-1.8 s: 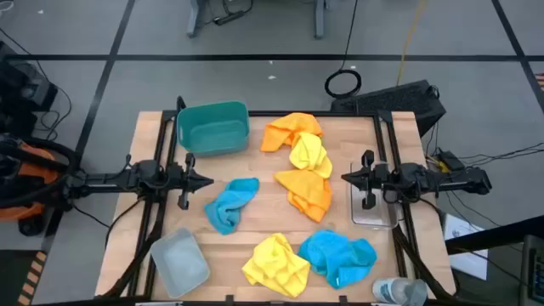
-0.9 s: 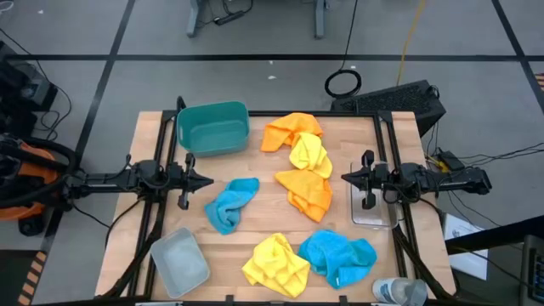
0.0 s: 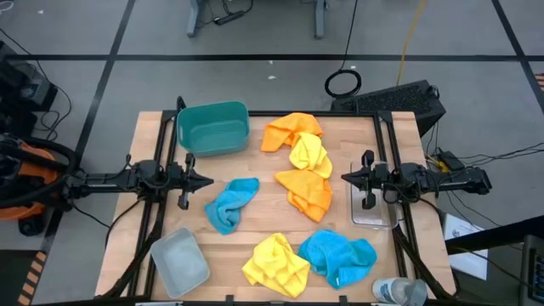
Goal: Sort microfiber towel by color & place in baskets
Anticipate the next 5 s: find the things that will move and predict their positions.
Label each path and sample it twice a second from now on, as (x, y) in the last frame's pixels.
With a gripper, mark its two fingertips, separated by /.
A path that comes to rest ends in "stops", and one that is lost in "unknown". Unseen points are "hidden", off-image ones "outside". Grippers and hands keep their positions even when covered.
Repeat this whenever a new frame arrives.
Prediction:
robot's left gripper: (213, 182)/(213, 182) (213, 182)/(213, 182) (213, 182)/(213, 182) (213, 182)/(213, 182) (213, 182)/(213, 182) (205, 167)/(205, 168) (201, 152)/(201, 152) (204, 139)/(204, 139) (221, 153)/(221, 153) (228, 157)/(228, 157) (246, 176)/(246, 179)
robot's right gripper: (341, 177)/(341, 177) (341, 177)/(341, 177) (341, 177)/(341, 177) (341, 177)/(341, 177) (341, 177)/(341, 177) (341, 176)/(341, 176) (342, 169)/(342, 169) (342, 169)/(342, 169) (351, 162)/(351, 162) (337, 153)/(337, 153) (307, 170)/(307, 170)

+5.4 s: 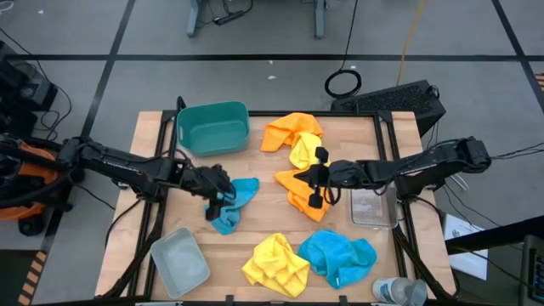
small teal-blue towel: (230, 204) (230, 204) (239, 202) (249, 199) (258, 197) (260, 198) (258, 207) (262, 206) (264, 210) stops
robot's left gripper: (233, 195)/(233, 206) (227, 206)/(228, 220) (235, 213)/(235, 218) (244, 209)/(244, 212) (256, 201)/(256, 204) (264, 205)/(264, 208) (268, 209)/(268, 219) (257, 221)/(254, 238) (262, 207)/(262, 225) (269, 207)/(269, 220) (268, 212)/(268, 213)
robot's right gripper: (293, 176)/(293, 176) (287, 183)/(287, 183) (286, 188)/(286, 188) (279, 207)/(279, 205) (263, 207)/(265, 193) (257, 210)/(260, 193) (259, 210)/(260, 205) (267, 208)/(267, 204) (268, 215)/(268, 212) (269, 217)/(269, 211) (276, 221)/(276, 204)

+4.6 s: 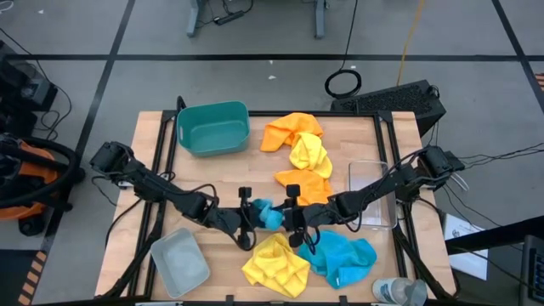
small teal-blue towel: (266, 214) (264, 208) (243, 175) (222, 143) (215, 135) (212, 134) stops
robot's left gripper: (268, 212)/(268, 218) (265, 206)/(265, 206) (232, 147)/(232, 148) (219, 133)/(220, 133) (214, 130)/(215, 132) (212, 133)/(213, 134) (207, 131)/(214, 138) (210, 136)/(218, 144) (235, 166)/(239, 178) (245, 184)/(248, 198) (252, 194)/(254, 208)
robot's right gripper: (269, 220)/(269, 210) (279, 220)/(280, 202) (282, 217)/(283, 201) (282, 217)/(283, 201) (282, 217)/(283, 201) (282, 217)/(283, 201) (283, 217)/(283, 201) (294, 228)/(294, 212) (324, 258)/(322, 240) (343, 270)/(340, 248) (340, 267)/(337, 246)

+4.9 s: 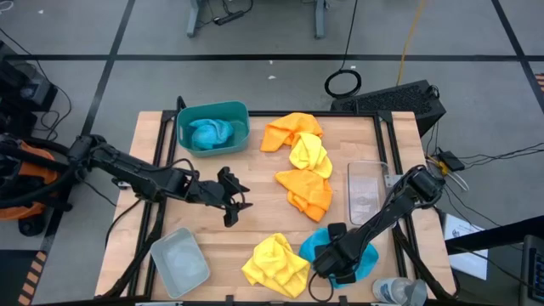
large bright blue towel: (339, 257) (337, 256) (334, 255) (312, 243) (291, 229) (280, 224) (274, 225) (269, 222) (263, 212) (246, 174) (229, 133)
robot's left gripper: (250, 191)/(253, 205) (258, 203)/(259, 217) (258, 205)/(259, 219) (259, 204)/(260, 219) (267, 206)/(266, 222) (268, 215)/(263, 238) (272, 209)/(271, 236) (271, 222)/(270, 232) (263, 219)/(263, 223) (246, 172)/(247, 173) (230, 127)/(231, 129)
robot's right gripper: (341, 266)/(337, 245) (338, 262)/(336, 250) (332, 255)/(332, 254) (317, 236)/(317, 235) (290, 220)/(290, 220) (280, 218)/(280, 218) (268, 218)/(268, 218) (265, 227)/(266, 218) (279, 224)/(280, 206) (290, 222)/(294, 206) (283, 222)/(286, 209)

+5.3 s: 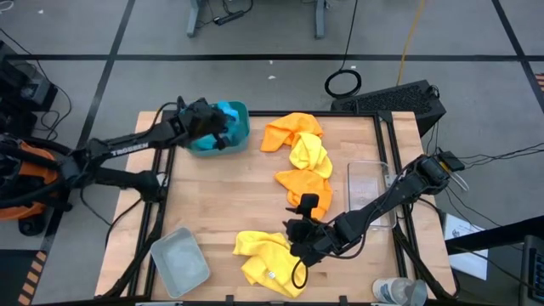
large bright blue towel: (223, 122) (230, 130) stops
orange towel: (307, 192) (307, 192) (307, 192) (307, 192) (307, 192) (307, 192) (306, 192) (301, 193) (297, 193) (292, 197) (286, 206)
robot's left gripper: (228, 118)/(229, 120) (230, 126)/(234, 132) (225, 124)/(233, 138) (231, 128)/(233, 134) (230, 133)/(231, 135) (227, 135)/(228, 138) (240, 178)/(241, 182) (244, 192)/(245, 196) (246, 191)/(247, 194) (254, 195)/(255, 198) (260, 197)/(261, 201)
robot's right gripper: (283, 220)/(286, 208) (283, 219)/(286, 207) (284, 219)/(286, 207) (283, 219)/(286, 207) (284, 219)/(286, 208) (289, 216)/(292, 204) (312, 201)/(313, 190) (309, 205)/(308, 192) (309, 210)/(309, 198) (302, 204)/(302, 203) (292, 209)/(292, 208)

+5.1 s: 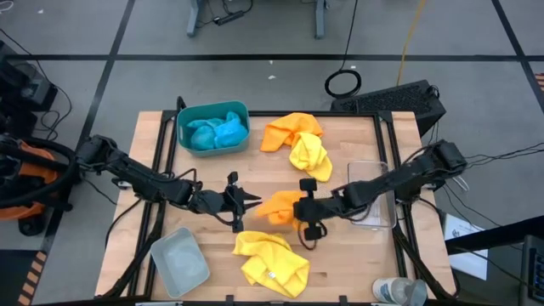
orange towel: (285, 208) (276, 225) (276, 229) (280, 234) (282, 236) (284, 234) (285, 230) (285, 228) (286, 226) (285, 229) (284, 235)
robot's left gripper: (261, 199)/(262, 203) (262, 206)/(263, 210) (262, 217)/(260, 235) (276, 218)/(274, 241) (285, 218)/(282, 240) (284, 226)/(284, 228) (283, 218)/(283, 219) (280, 215)/(281, 216) (280, 215)/(280, 217) (280, 219)/(280, 220) (281, 224)/(280, 226)
robot's right gripper: (291, 211)/(291, 210) (288, 228)/(287, 227) (284, 228)/(284, 227) (283, 236)/(282, 235) (281, 235)/(280, 234) (279, 232)/(277, 222) (290, 240)/(289, 220) (294, 243)/(294, 218) (292, 239)/(294, 213) (293, 236)/(296, 211) (286, 238)/(289, 218)

